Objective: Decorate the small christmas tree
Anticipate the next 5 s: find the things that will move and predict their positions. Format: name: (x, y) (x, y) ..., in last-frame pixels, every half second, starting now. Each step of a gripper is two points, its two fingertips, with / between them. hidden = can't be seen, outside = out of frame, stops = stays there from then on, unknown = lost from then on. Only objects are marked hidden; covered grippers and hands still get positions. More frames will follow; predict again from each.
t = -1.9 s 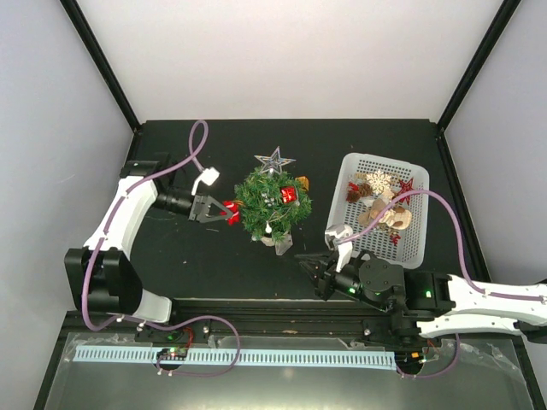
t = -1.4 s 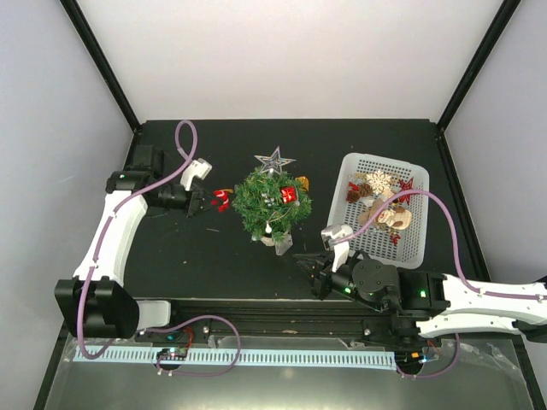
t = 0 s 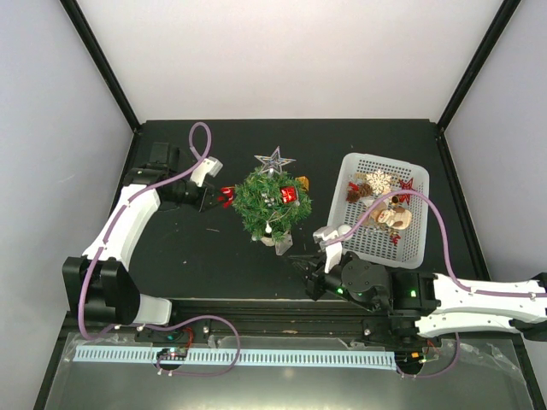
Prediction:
red Santa ornament: (226, 196) (228, 199) (230, 202) (234, 207) (236, 211) (232, 202) (230, 189) (234, 184) (235, 188) (237, 192) (242, 196)
left gripper: (227, 195)/(222, 203) (227, 197)/(223, 206) (228, 200)/(224, 208) (231, 206)/(227, 213) (234, 211)/(229, 218) (232, 203)/(227, 209) (232, 191)/(226, 196) (237, 187)/(231, 191) (238, 190)/(232, 195) (240, 194)/(234, 199) (244, 198)/(238, 203)

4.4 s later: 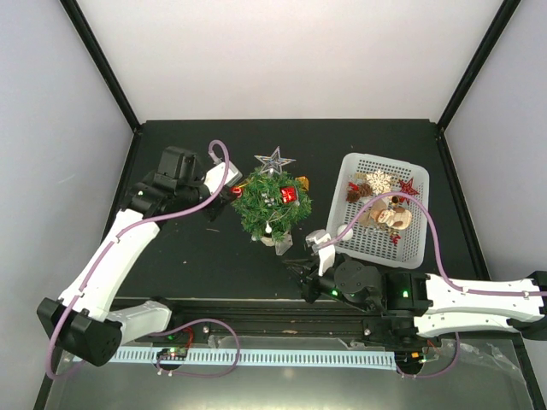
left gripper: (238, 193)/(232, 197) (244, 198)/(238, 203) (245, 197)/(240, 202) (247, 196)/(242, 201) (248, 195)/(243, 200) (247, 196)/(241, 203) (243, 196)/(239, 206) (239, 198)/(235, 210) (227, 216)/(231, 228) (218, 235)/(221, 244) (215, 243)/(211, 250)
right gripper: (283, 261)/(287, 267) (282, 261)/(286, 267) (282, 261)/(286, 267) (282, 261)/(286, 267) (282, 261)/(286, 267) (282, 261)/(287, 267) (284, 261)/(288, 267) (289, 260)/(294, 267) (299, 253)/(303, 260) (322, 244)/(325, 252) (375, 234)/(362, 243)

